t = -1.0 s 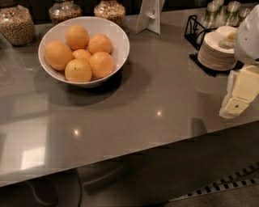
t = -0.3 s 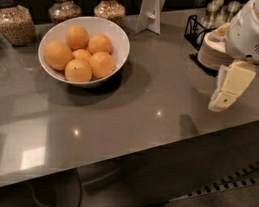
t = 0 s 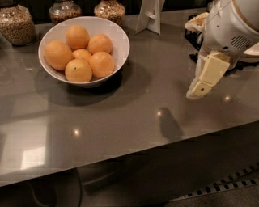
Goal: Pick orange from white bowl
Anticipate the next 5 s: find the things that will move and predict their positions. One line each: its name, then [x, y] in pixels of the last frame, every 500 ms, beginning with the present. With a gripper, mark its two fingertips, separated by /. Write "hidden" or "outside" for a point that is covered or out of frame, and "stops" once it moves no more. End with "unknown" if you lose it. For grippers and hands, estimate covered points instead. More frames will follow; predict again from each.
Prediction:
robot gripper: [190, 97]/[186, 26] [168, 84]/[164, 14] [162, 82]/[158, 14] [148, 78]/[141, 13] [134, 74]/[124, 10] [119, 71]/[104, 8] [104, 68]/[84, 7] [98, 65]/[78, 6] [89, 61]/[66, 4] [77, 55]/[57, 10] [70, 54]/[53, 16]

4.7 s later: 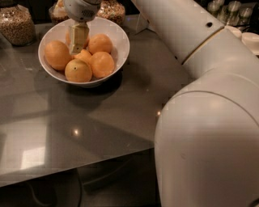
robot gripper: [73, 53]/[55, 13] [69, 54]/[52, 17] [65, 56]/[51, 21] [61, 59]/[50, 26] [57, 62]/[50, 31] [57, 66]/[52, 35] [58, 70]/[55, 40] [59, 70]/[57, 41] [60, 71]/[58, 42] stops

